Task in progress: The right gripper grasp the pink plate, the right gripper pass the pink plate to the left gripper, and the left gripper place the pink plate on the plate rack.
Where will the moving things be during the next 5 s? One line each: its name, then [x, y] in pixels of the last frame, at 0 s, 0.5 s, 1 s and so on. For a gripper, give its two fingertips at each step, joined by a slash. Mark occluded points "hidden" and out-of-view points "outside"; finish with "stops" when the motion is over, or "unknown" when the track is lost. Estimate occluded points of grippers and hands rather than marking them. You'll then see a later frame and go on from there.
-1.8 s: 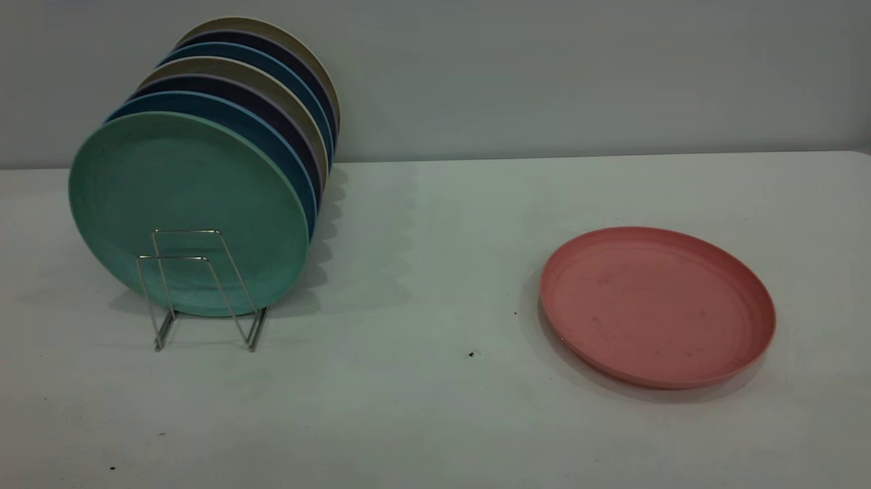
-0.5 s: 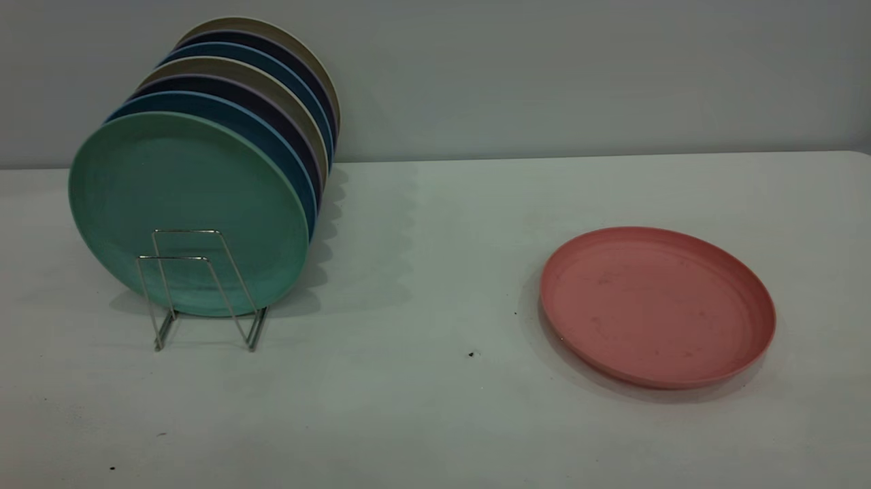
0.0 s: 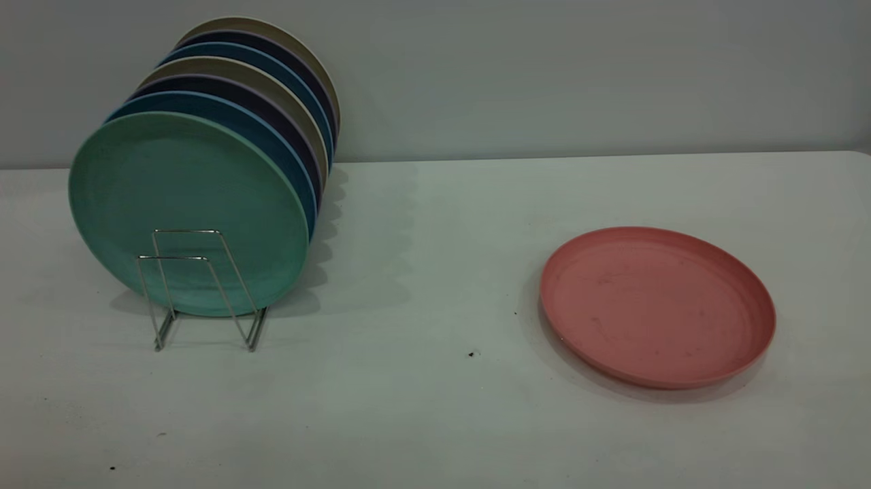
pink plate: [657, 307] [657, 307] [657, 307] [657, 307] [657, 307] [657, 307] [645, 304] [590, 274] [558, 252] [543, 238] [527, 223]
robot's left gripper: outside outside outside [184, 134]/[231, 121] [291, 176]/[339, 179] [303, 176]/[352, 178] [311, 167]/[362, 169] [409, 168]/[462, 159] [412, 176]/[463, 170] [418, 200]/[467, 194] [450, 200]/[460, 199]
robot's right gripper: outside outside [859, 199]/outside [742, 275]/[805, 285] [745, 276]/[793, 298] [742, 295]/[786, 322] [715, 327]/[744, 351] [684, 308]/[685, 309] [626, 289]/[627, 290] [616, 271]/[617, 272] [617, 272]/[618, 274]

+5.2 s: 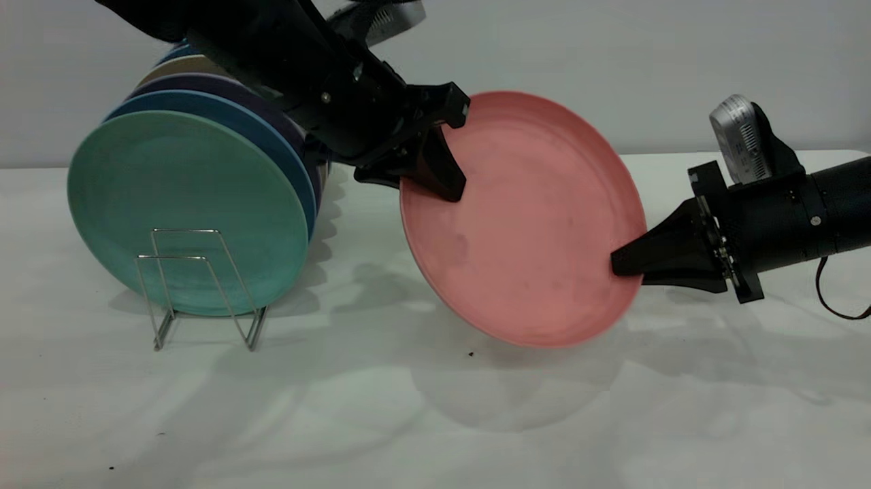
pink plate: [523, 219] [374, 99] [182, 84] [119, 115] [121, 119] [128, 125] [135, 146] [146, 175] [161, 210] [173, 239] [173, 239]
robot's left gripper: [449, 193]/[459, 192] [339, 54]/[346, 57] outside [90, 23]/[86, 33] [111, 30]/[106, 40] [121, 51]/[117, 62] [124, 59]/[120, 69] [123, 50]/[113, 84] outside/[83, 27] outside outside
robot's right gripper: [615, 267]/[618, 272] [661, 222]/[674, 255] [663, 216]/[676, 251] [661, 215]/[674, 250] [660, 221]/[672, 253] [660, 223]/[672, 255] [660, 223]/[672, 255] [660, 223]/[672, 255] [659, 215]/[670, 248] [726, 19]/[738, 54] outside

